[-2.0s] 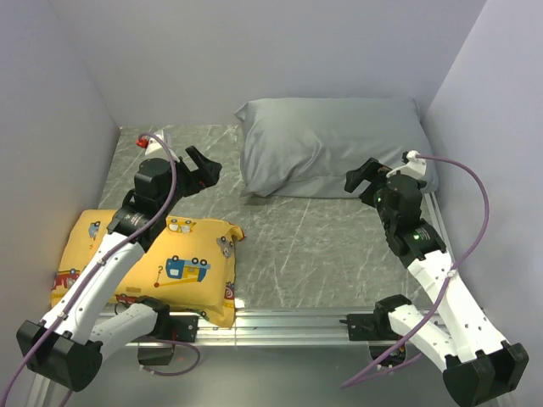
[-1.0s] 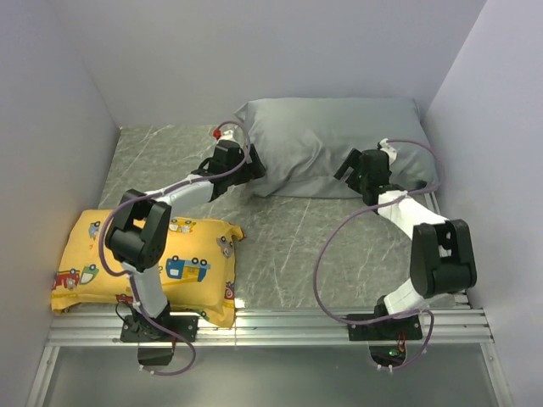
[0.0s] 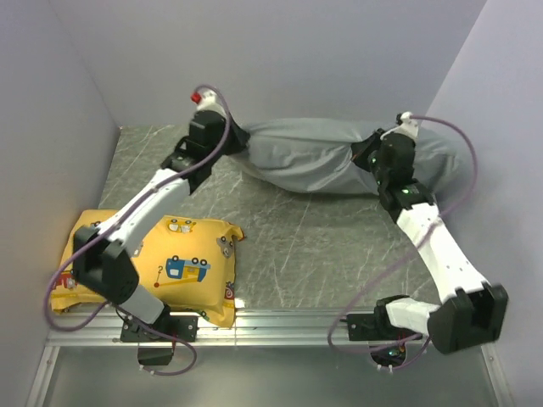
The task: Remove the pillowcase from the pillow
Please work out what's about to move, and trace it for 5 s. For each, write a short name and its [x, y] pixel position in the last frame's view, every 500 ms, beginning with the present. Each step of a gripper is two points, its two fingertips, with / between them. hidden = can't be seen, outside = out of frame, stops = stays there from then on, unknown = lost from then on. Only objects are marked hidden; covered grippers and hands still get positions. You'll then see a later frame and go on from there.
grey pillowcase: [344, 156] [306, 188] [294, 194] [296, 191] [294, 185] [282, 178] stops
robot's left gripper: [247, 135]/[247, 135] [240, 100]/[241, 99] [243, 121]/[268, 116] [286, 182]/[313, 186] [295, 176]/[296, 176] [276, 163]/[276, 163] [279, 165]/[279, 165] [283, 166]/[283, 166] [279, 164]/[279, 164] [282, 166]/[290, 167] [311, 184]/[334, 197]
robot's right gripper: [355, 144]/[355, 144] [327, 150]/[327, 150] [315, 145]/[320, 149] [352, 121]/[372, 135] [359, 209]/[381, 222] [352, 210]/[370, 223] [357, 205]/[357, 205] [355, 192]/[366, 201] [346, 207]/[360, 218] [357, 197]/[357, 197] [356, 187]/[356, 188]

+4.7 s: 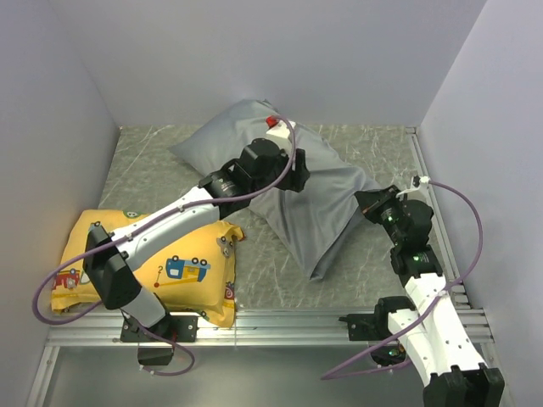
grey pillowcase: [280, 178] [278, 178] [277, 177] [277, 176] [275, 175] [257, 169] [250, 167] [250, 168] [250, 168] [245, 168] [241, 168]
white pillow: hidden hidden hidden hidden [274, 175] [259, 169] [253, 168] [254, 168] [255, 168] [250, 168] [246, 168]
robot's left gripper: [289, 168]/[308, 174] [322, 201]/[346, 217] [318, 196]/[345, 209] [319, 181]/[319, 181] [305, 175]/[305, 175] [254, 153]/[254, 153] [263, 160]/[263, 160] [266, 161]/[266, 161] [266, 162]/[266, 162] [266, 167]/[268, 167] [263, 163]/[285, 162]
robot's right gripper: [357, 192]/[357, 192] [353, 187]/[353, 187] [344, 181]/[344, 181] [341, 181]/[348, 186] [337, 199]/[350, 205] [357, 220]/[357, 220] [343, 213]/[356, 223] [342, 179]/[357, 189] [363, 188]/[363, 188] [329, 177]/[332, 182] [321, 182]/[321, 182]

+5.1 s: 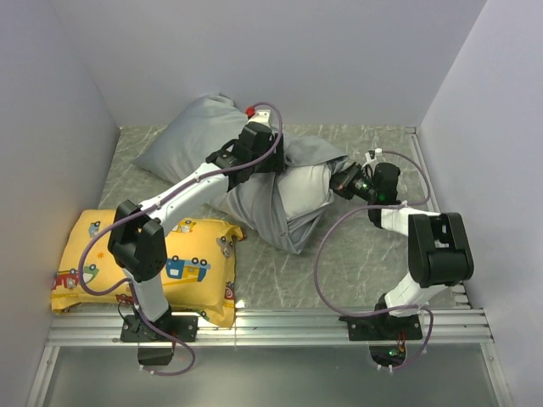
grey pillowcase: [240, 168] [239, 168] [239, 170] [237, 170] [235, 170] [238, 165] [242, 162] [242, 161] [242, 160] [246, 160] [250, 161]
robot's left gripper: [263, 162]/[284, 163] [268, 163]/[283, 164] [264, 172]/[264, 172] [268, 171]/[268, 171] [270, 171]/[271, 171] [263, 156]/[287, 156] [255, 133]/[284, 134] [265, 190]/[294, 198] [278, 209]/[280, 209] [261, 224]/[261, 224] [268, 233]/[274, 234]
robot's right gripper: [320, 179]/[320, 179] [321, 180]/[321, 180] [332, 184]/[344, 191] [294, 192]/[316, 195] [286, 209]/[298, 208] [290, 180]/[290, 180] [298, 157]/[298, 157] [301, 157]/[301, 157] [303, 155]/[303, 155] [325, 143]/[325, 143] [322, 148]/[322, 148]

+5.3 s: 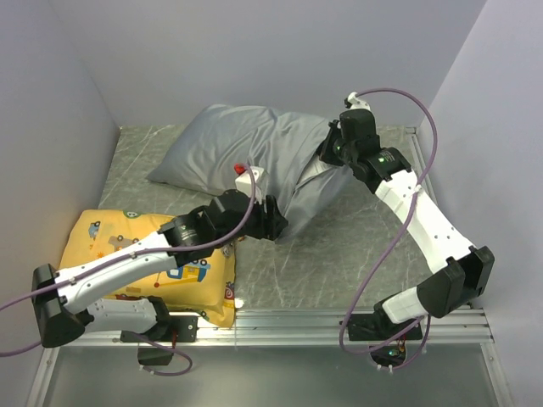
grey pillowcase: [253, 162] [253, 162] [253, 162] [253, 162] [253, 162] [252, 162] [256, 163] [266, 166] stops
white pillow: [252, 160] [252, 160] [252, 160] [252, 160] [252, 160] [252, 161] [255, 163] [264, 167] stops
robot's left gripper: [270, 217]/[287, 222] [292, 177]/[311, 188] [305, 173]/[324, 188] [309, 167]/[325, 180] [311, 169]/[324, 179] [315, 188]/[315, 188] [315, 242]/[315, 242] [272, 211]/[273, 211] [260, 215]/[282, 211] [248, 205]/[273, 207] [282, 242]/[309, 243]
robot's right gripper: [320, 150]/[320, 150] [319, 150]/[319, 150] [318, 150]/[318, 150] [318, 151]/[318, 151] [318, 151]/[318, 151] [317, 152]/[317, 152] [312, 149]/[312, 149] [323, 164]/[323, 164] [327, 188]/[327, 188] [326, 187]/[326, 187] [323, 184]/[323, 184]

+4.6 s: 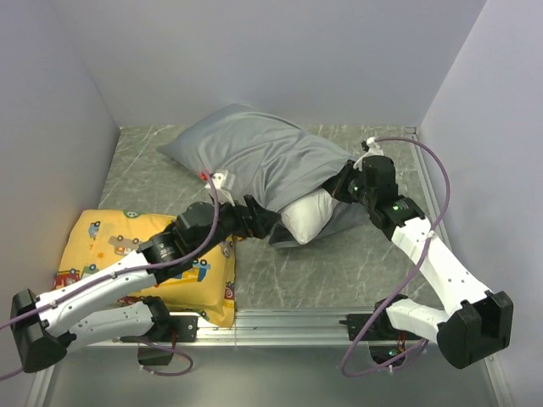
grey pillowcase: [266, 169] [265, 168] [261, 167] [259, 167] [259, 168] [258, 167] [256, 169] [254, 170] [254, 170] [251, 168] [244, 168]
white pillow: [266, 170] [265, 170] [261, 169] [259, 168] [259, 169] [258, 168] [256, 169] [255, 170] stops
robot's left gripper: [255, 210]/[280, 215] [288, 245]/[315, 241] [289, 233]/[311, 216] [285, 218]/[297, 209] [294, 207]/[295, 206] [294, 197]/[295, 196] [283, 186]/[284, 186] [278, 186]/[279, 185] [281, 184]/[282, 184] [268, 172]/[269, 172] [264, 177]/[265, 177]
robot's right gripper: [325, 184]/[325, 184] [321, 186]/[321, 186] [313, 188]/[313, 188] [307, 193]/[307, 193] [311, 193]/[325, 194] [327, 204]/[341, 206] [348, 195]/[354, 197] [337, 187]/[352, 191] [330, 193]/[343, 196] [366, 195]/[366, 195] [330, 169]/[330, 169]

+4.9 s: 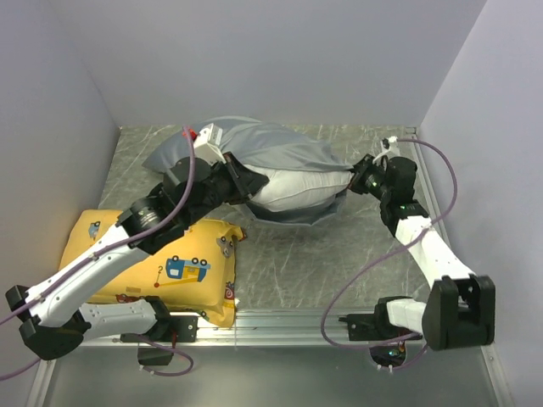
grey pillowcase: [246, 165] [231, 184] [223, 196] [230, 195] [236, 192] [235, 179] [236, 176] [237, 178] [239, 177] stops
white pillow: [255, 170] [243, 189] [243, 206] [248, 204] [252, 199] [250, 183] [251, 181] [252, 182] [252, 178] [255, 177] [259, 177]
robot's left gripper: [265, 178]/[267, 178] [273, 199]/[274, 199] [275, 239]/[276, 240] [275, 240]/[276, 241] [279, 213]/[280, 214] [279, 190]/[280, 190] [278, 189]/[279, 190] [279, 190]/[280, 191] [288, 171]/[289, 171] [279, 136]/[292, 139] [229, 152]/[248, 150]
robot's right gripper: [336, 172]/[336, 172] [316, 167]/[320, 168] [318, 162]/[326, 164] [310, 160]/[319, 161] [316, 185]/[333, 172] [279, 231]/[301, 210] [282, 214]/[310, 195] [272, 216]/[300, 192] [291, 188]/[291, 188] [310, 187]/[311, 186] [315, 185]/[317, 184]

